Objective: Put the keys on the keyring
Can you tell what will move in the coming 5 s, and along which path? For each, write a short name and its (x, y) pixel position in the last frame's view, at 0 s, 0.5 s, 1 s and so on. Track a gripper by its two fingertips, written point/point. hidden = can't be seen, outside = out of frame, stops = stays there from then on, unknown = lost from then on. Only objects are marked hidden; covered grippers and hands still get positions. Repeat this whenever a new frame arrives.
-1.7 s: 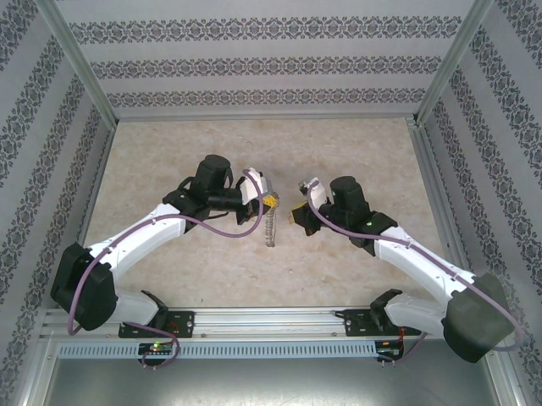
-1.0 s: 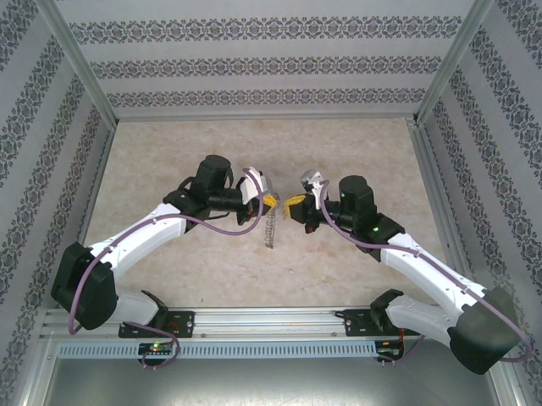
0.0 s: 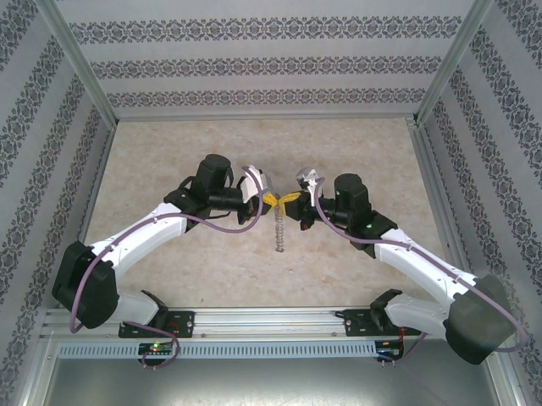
robot's left gripper: (276, 204)/(276, 204) (277, 203)/(277, 203) (277, 203)/(277, 203) (278, 201)/(279, 201) (279, 201)/(279, 201) (279, 202)/(279, 202) (280, 202)/(280, 202) (280, 202)/(280, 202) (279, 201)/(279, 201) (276, 187)/(277, 190) (255, 162)/(265, 176)
robot's right gripper: (280, 202)/(280, 202) (281, 201)/(281, 201) (283, 202)/(283, 202) (286, 206)/(292, 200) (292, 200)/(297, 193) (287, 205)/(289, 199) (285, 202)/(286, 197) (282, 202)/(283, 198) (281, 201)/(281, 201) (281, 193)/(282, 193) (278, 190)/(278, 190)

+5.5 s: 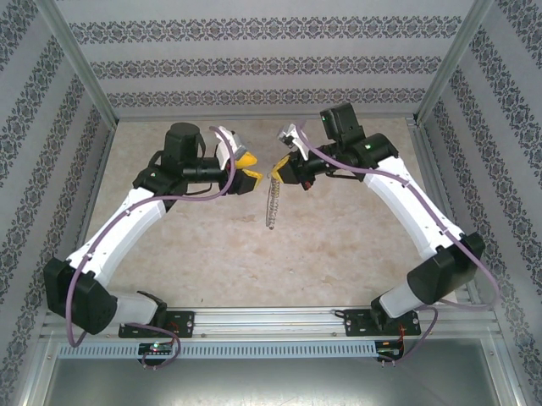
large metal keyring with small rings: (273, 201) (268, 199) (270, 202) (271, 201) (268, 201) (269, 198) (273, 192) stops
robot's left gripper: (256, 162)/(262, 177) (264, 166)/(266, 179) (267, 168)/(268, 179) (268, 171)/(269, 181) (269, 176)/(269, 176) (270, 173)/(270, 173) (269, 171)/(269, 171) (270, 170)/(270, 170) stops
robot's right gripper: (273, 175)/(273, 175) (273, 172)/(273, 172) (271, 175)/(271, 175) (271, 175)/(271, 175) (271, 174)/(271, 174) (273, 177)/(276, 167) (288, 178)/(292, 171) (282, 172)/(284, 167) (281, 174)/(281, 173) (276, 183)/(276, 183) (284, 191)/(285, 188)

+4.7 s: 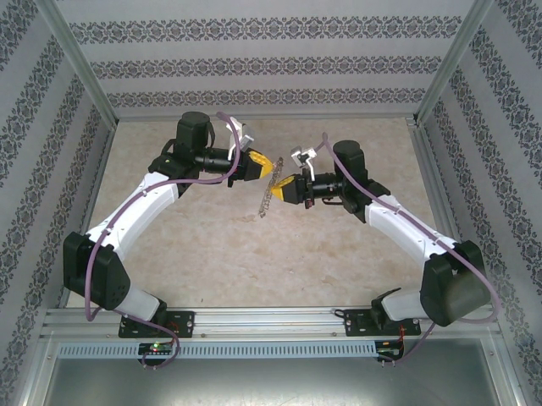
key with yellow tag: (277, 178) (279, 179) (279, 180) (279, 181) (279, 181) (279, 181) (282, 179) (287, 177) (290, 178) (289, 184) (288, 184)
robot's left gripper: (272, 167)/(272, 167) (273, 168)/(273, 169) (273, 168)/(273, 168) (274, 169)/(274, 169) (274, 169)/(274, 169) (274, 169)/(274, 169) (274, 169)/(274, 169) (270, 156)/(273, 165) (273, 148)/(273, 157) (276, 163)/(275, 170) (277, 165)/(276, 171)
robot's right gripper: (273, 192)/(273, 191) (289, 186)/(290, 180) (280, 172)/(281, 166) (278, 171)/(279, 166) (277, 173)/(279, 166) (278, 172)/(279, 167) (278, 170)/(278, 170) (283, 164)/(283, 164) (287, 165)/(287, 165) (284, 172)/(284, 171) (283, 172)/(283, 172)

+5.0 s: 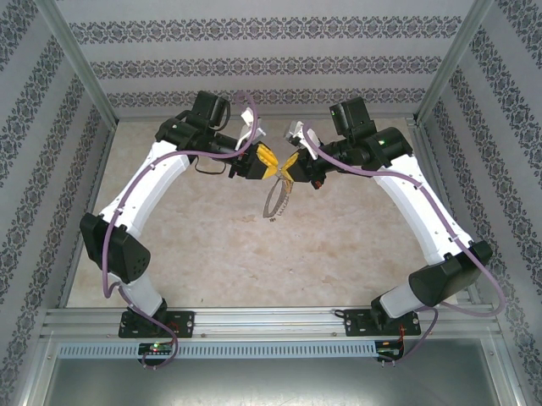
robot's left gripper: (277, 165)/(276, 171) (279, 170)/(278, 174) (278, 174)/(278, 174) (280, 180)/(280, 180) (281, 174)/(281, 174) (281, 171)/(281, 171) (282, 169)/(282, 169) stops
robot's right gripper: (283, 172)/(283, 172) (283, 172)/(283, 172) (283, 173)/(283, 173) (297, 160)/(304, 150) (299, 170)/(306, 163) (293, 179)/(297, 171) (289, 178)/(289, 178) (281, 192)/(283, 185) (301, 175)/(304, 167) (288, 173)/(291, 166) (288, 171)/(289, 168)

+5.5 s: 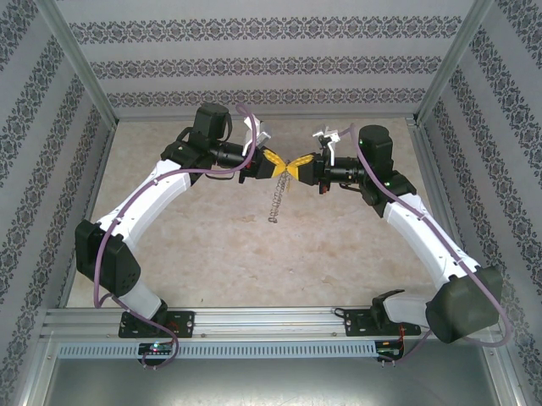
robot's left gripper: (284, 168)/(284, 168) (282, 161)/(282, 169) (272, 161)/(272, 170) (271, 163)/(271, 170) (274, 166)/(273, 172) (276, 165)/(275, 171) (278, 164)/(277, 171) (276, 160)/(276, 167) (275, 158)/(275, 166) (278, 162)/(277, 168) (279, 168)/(279, 168)
robot's right gripper: (288, 169)/(288, 169) (288, 166)/(288, 166) (280, 158)/(280, 158) (281, 165)/(281, 165) stops

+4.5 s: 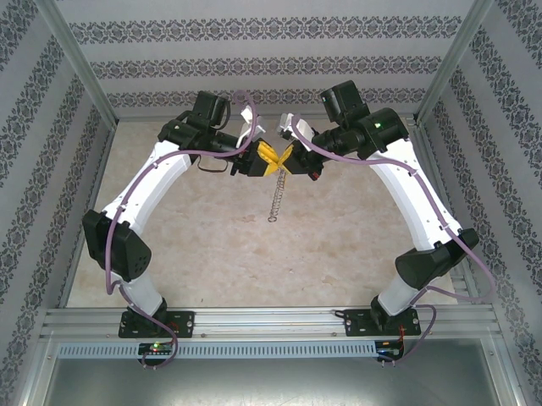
robot's right gripper: (280, 166)/(280, 166) (281, 165)/(281, 165) (297, 162)/(304, 152) (299, 169)/(304, 162) (291, 171)/(292, 167) (289, 174)/(289, 174) (283, 186)/(286, 179) (299, 169)/(302, 161) (292, 165)/(294, 158) (289, 165)/(291, 158) (288, 163)/(289, 159)

